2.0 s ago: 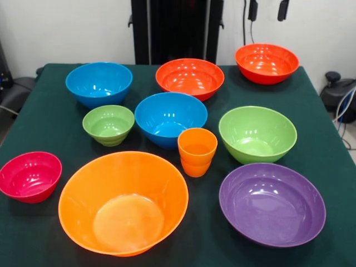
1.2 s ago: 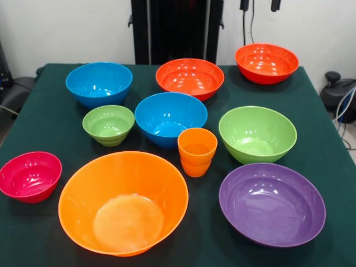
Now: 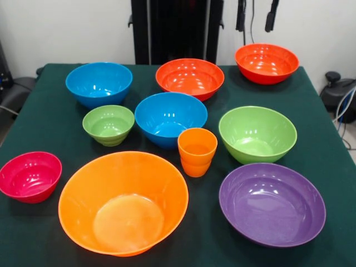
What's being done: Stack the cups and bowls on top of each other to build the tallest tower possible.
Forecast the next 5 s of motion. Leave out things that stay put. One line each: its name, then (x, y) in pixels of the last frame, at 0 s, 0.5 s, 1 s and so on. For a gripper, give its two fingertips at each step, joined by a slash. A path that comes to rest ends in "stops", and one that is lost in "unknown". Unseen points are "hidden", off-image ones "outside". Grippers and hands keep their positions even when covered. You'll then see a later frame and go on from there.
gripper: (268, 32)/(246, 31) (261, 43)/(240, 42) (254, 57)/(234, 56) (245, 65)/(226, 64) (237, 70)/(218, 69) (229, 74)/(211, 73) (228, 78)/(210, 77) stops

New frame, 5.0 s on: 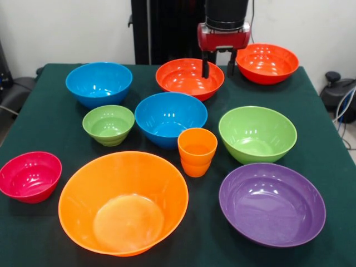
gripper: (228, 78)/(210, 79) (217, 75)/(198, 75) (182, 71)/(162, 70) (153, 71)/(134, 70) (151, 78)/(131, 79) (166, 85)/(146, 88) (169, 88)/(150, 91) (160, 88)/(141, 91) (155, 92)/(137, 95) (151, 94)/(133, 97) (143, 92)/(126, 92)

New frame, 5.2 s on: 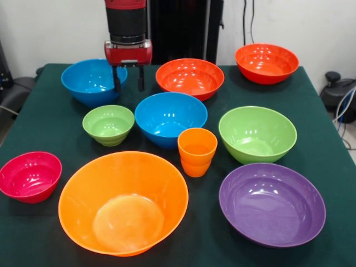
gripper: (140, 91)/(123, 92) (139, 93)/(122, 94) (140, 95)/(122, 96) (141, 95)/(123, 97) (137, 93)/(118, 95) (131, 94)/(112, 96) (142, 98)/(123, 101) (154, 100)/(135, 104) (161, 102)/(143, 106) (160, 103)/(142, 106) (150, 104)/(132, 106)

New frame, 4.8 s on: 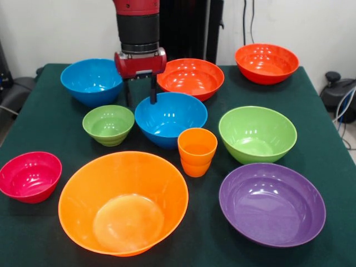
gripper: (153, 104)/(136, 107) (142, 103)/(125, 105) (133, 105)/(115, 107) (127, 108)/(108, 109) (131, 112)/(112, 114) (134, 113)/(116, 116) (136, 113)/(117, 115) (144, 114)/(126, 117) (154, 113)/(135, 117) (161, 112)/(143, 116) (161, 110)/(143, 114)

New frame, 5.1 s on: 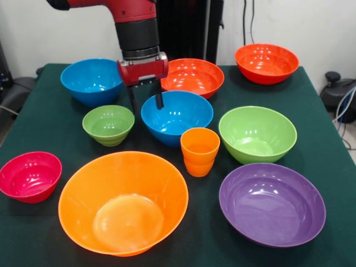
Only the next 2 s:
blue bowl: (177, 118) (177, 118) (175, 118) (169, 117) (165, 114)
gripper: (160, 109)/(142, 113) (154, 106)/(137, 110) (150, 106)/(133, 109) (143, 106)/(125, 109) (145, 107)/(128, 110)

